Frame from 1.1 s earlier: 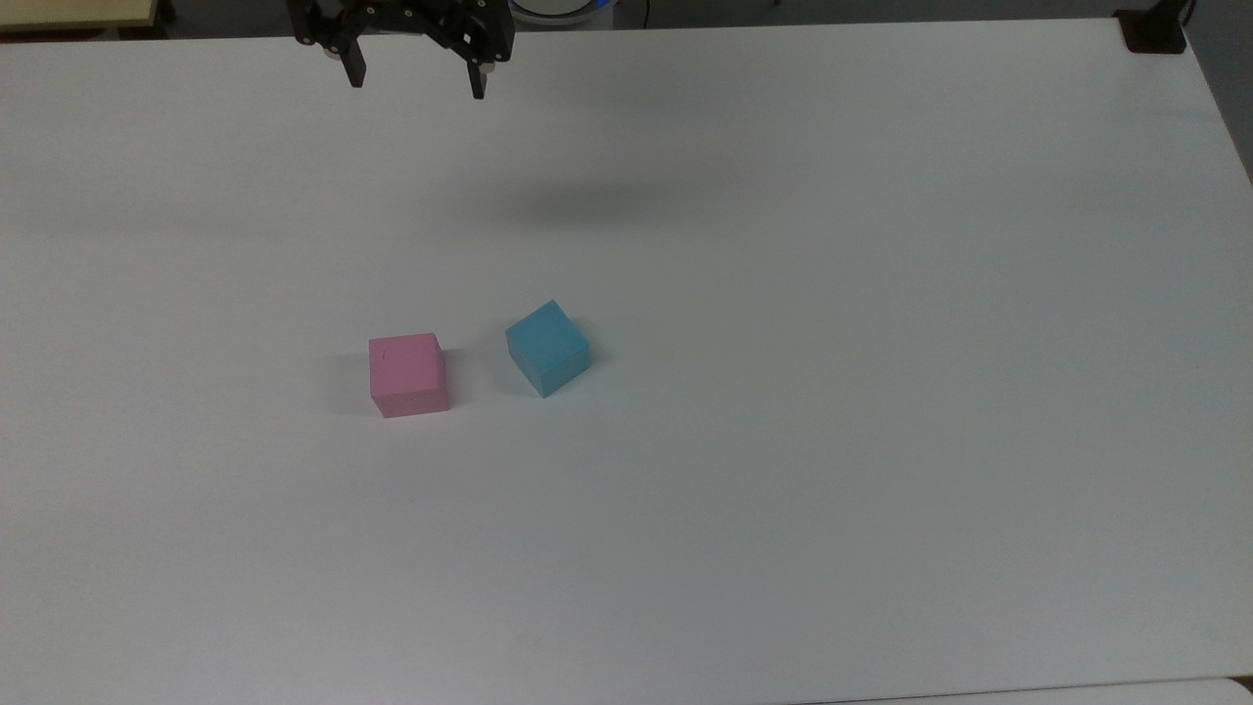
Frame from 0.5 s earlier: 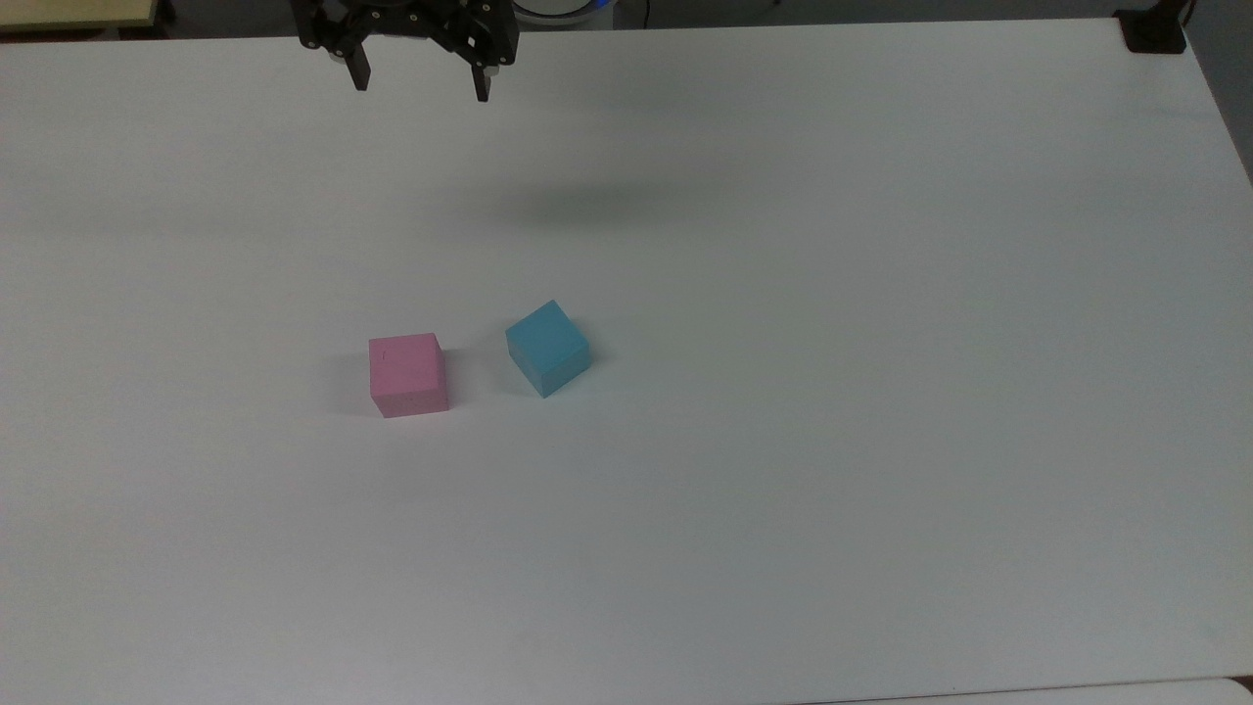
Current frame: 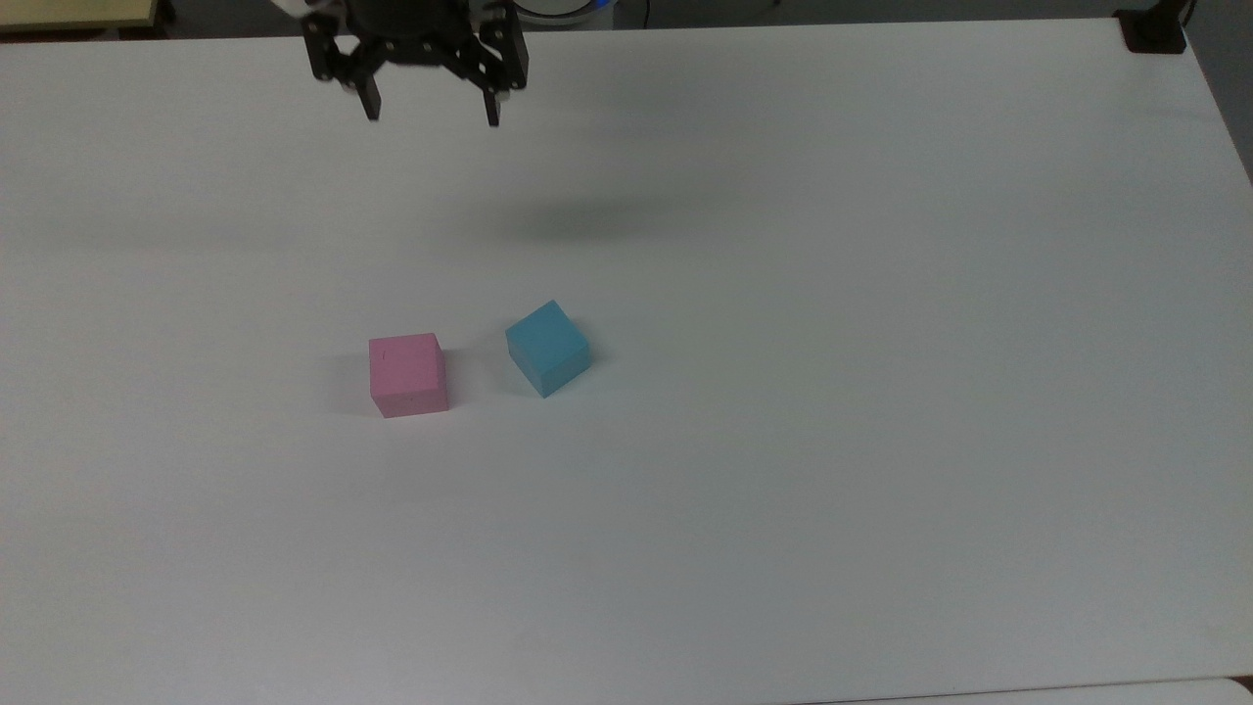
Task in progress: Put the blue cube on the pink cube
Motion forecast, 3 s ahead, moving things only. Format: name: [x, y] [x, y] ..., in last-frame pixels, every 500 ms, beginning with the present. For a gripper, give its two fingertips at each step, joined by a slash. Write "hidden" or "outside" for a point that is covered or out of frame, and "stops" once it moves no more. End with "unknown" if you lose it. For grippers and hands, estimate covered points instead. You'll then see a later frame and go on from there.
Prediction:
blue cube: [548, 349] [548, 349] [548, 349] [544, 349] [486, 330] [405, 326] [395, 345]
gripper: [380, 115]/[487, 120] [433, 230]/[529, 214] [485, 337]/[567, 313] [526, 356]/[580, 345] [457, 315]/[512, 313] [361, 312]/[417, 315] [350, 334]/[442, 338]

